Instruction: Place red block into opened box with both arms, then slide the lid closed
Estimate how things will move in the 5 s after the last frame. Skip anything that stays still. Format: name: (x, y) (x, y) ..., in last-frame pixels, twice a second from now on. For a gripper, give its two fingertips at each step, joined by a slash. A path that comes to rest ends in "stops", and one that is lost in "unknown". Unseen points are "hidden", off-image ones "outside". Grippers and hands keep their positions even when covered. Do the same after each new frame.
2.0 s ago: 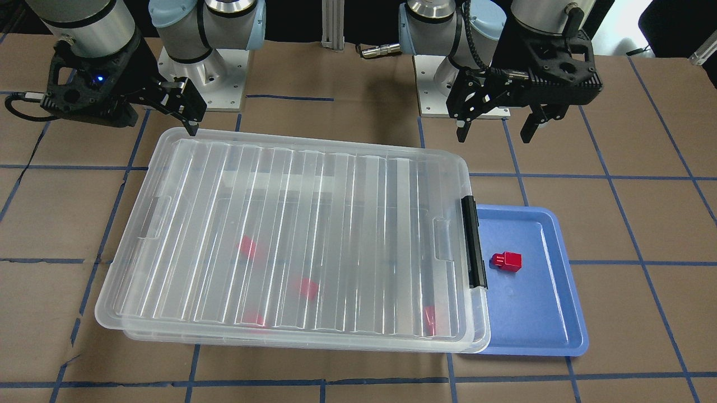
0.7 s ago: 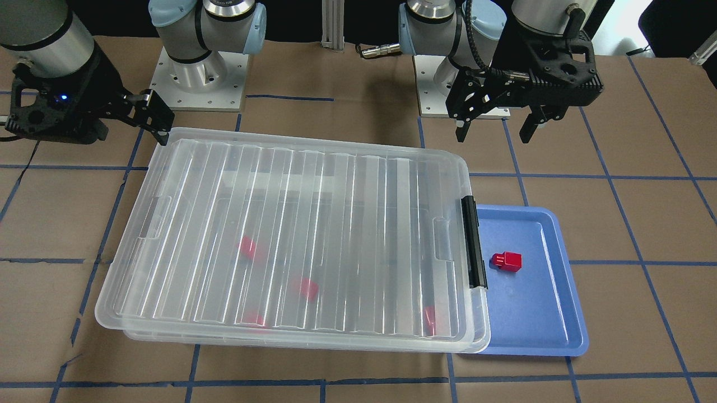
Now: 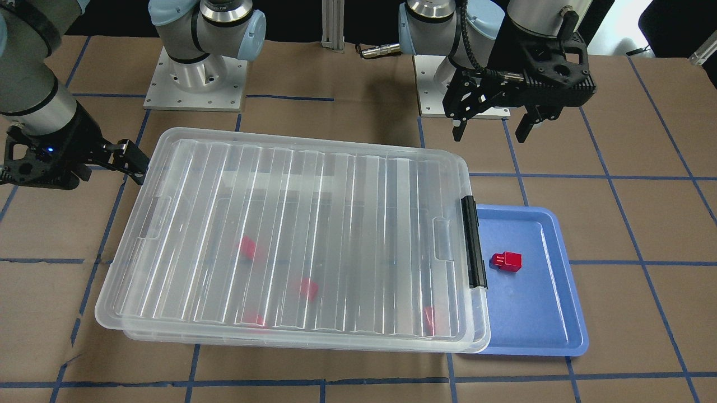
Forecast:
clear ribbed plastic lid: (301, 232) (301, 232) (297, 232) (290, 232) (277, 231) (261, 231) (246, 230) (233, 230) (220, 229) (202, 228) (187, 227)
robot's left gripper: (516, 139)/(459, 138) (516, 140)/(458, 138) (516, 140)/(458, 138) (516, 139)/(459, 138) (519, 138)/(461, 136) (520, 139)/(462, 135) (522, 141)/(463, 134) (523, 143)/(467, 122) (543, 154)/(499, 119) (570, 167)/(535, 126) (577, 191)/(555, 147)
robot's right gripper: (141, 179)/(90, 175) (152, 184)/(105, 180) (152, 192)/(106, 189) (145, 197)/(97, 195) (128, 197)/(79, 196) (110, 195)/(60, 193) (98, 195)/(47, 193) (83, 196)/(32, 193) (73, 195)/(21, 192) (53, 194)/(0, 190) (38, 190)/outside

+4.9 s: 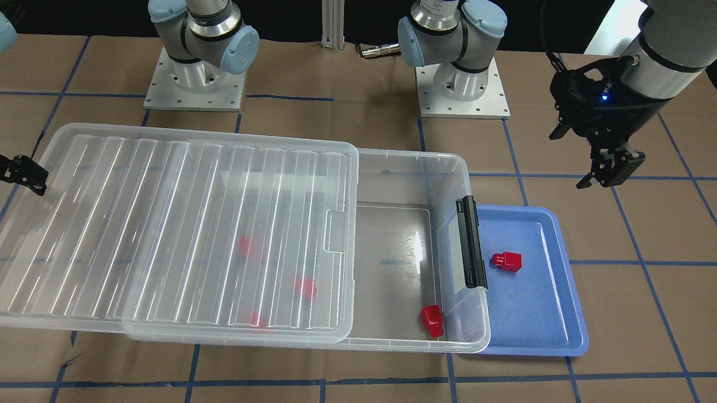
red block: (506, 262) (506, 262) (506, 262) (506, 262) (506, 262) (509, 258) (512, 255) (512, 242) (503, 206) (472, 198) (435, 208)
robot's left gripper: (579, 183)/(553, 139) (561, 212)/(543, 170) (536, 236)/(525, 197) (529, 260)/(521, 221) (520, 275)/(515, 237) (514, 277)/(510, 245) (512, 270)/(511, 256) (526, 247)/(524, 232) (528, 208)/(523, 192) (470, 201)/(465, 184) (431, 224)/(427, 208)
robot's right gripper: (41, 191)/outside (31, 189)/outside (9, 186)/outside (35, 174)/outside (120, 154)/(60, 144) (175, 134)/(117, 125) (194, 121)/(138, 113) (194, 118)/(138, 111) (188, 119)/(131, 110) stops

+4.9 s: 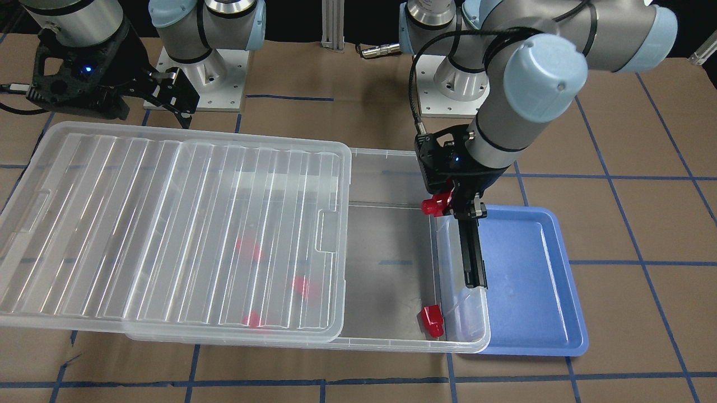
red block: (438, 204) (426, 220) (414, 236) (405, 248) stops
robot's left gripper: (440, 217)/(435, 201) (413, 238)/(410, 223) (414, 247)/(411, 233) (410, 257)/(407, 242) (414, 268)/(407, 234) (429, 246)/(418, 203) (455, 188)/(432, 143) (487, 156)/(437, 128) (503, 138)/(444, 134) (507, 135)/(449, 138) (510, 139)/(452, 138)
robot's right gripper: (186, 123)/(129, 115) (186, 123)/(129, 114) (185, 125)/(128, 116) (185, 125)/(128, 116) (185, 126)/(128, 117) (175, 128)/(118, 119) (95, 138)/(37, 126) (0, 161)/outside outside outside (7, 179)/outside

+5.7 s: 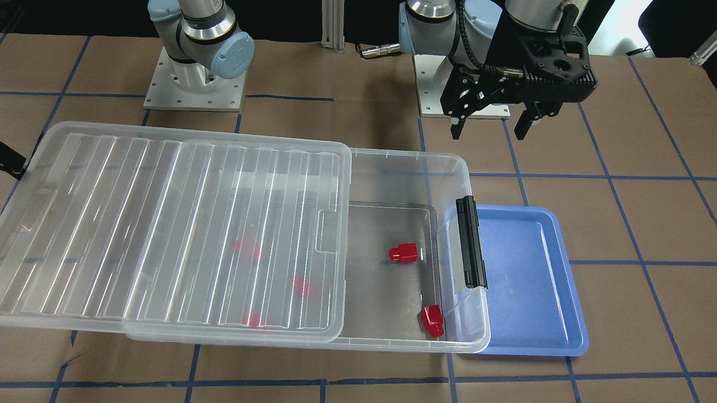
clear ribbed plastic lid: (180, 226) (192, 228) (204, 229) (215, 231) (224, 231) (235, 232) (246, 232) (256, 232) (265, 232) (275, 232) (286, 232)
robot's right gripper: (28, 175)/outside (33, 175)/outside (45, 178)/outside (58, 181)/(9, 179) (66, 183)/(16, 182) (77, 183)/(28, 183) (89, 182)/(40, 183) (100, 181)/(52, 184) (109, 181)/(61, 185) (120, 181)/(73, 186) (133, 180)/(86, 186)

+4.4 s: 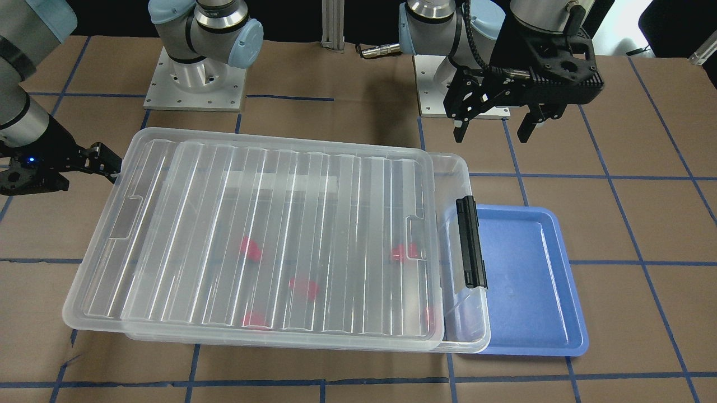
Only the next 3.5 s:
clear ribbed plastic lid: (272, 232) (283, 232) (294, 232) (301, 232) stops
robot's right gripper: (117, 181)/(69, 186) (129, 180)/(82, 186) (139, 180)/(93, 188) (145, 181)/(98, 190) (119, 179)/(66, 186) (126, 164)/(69, 162) (175, 146)/(118, 137) (191, 141)/(134, 131)

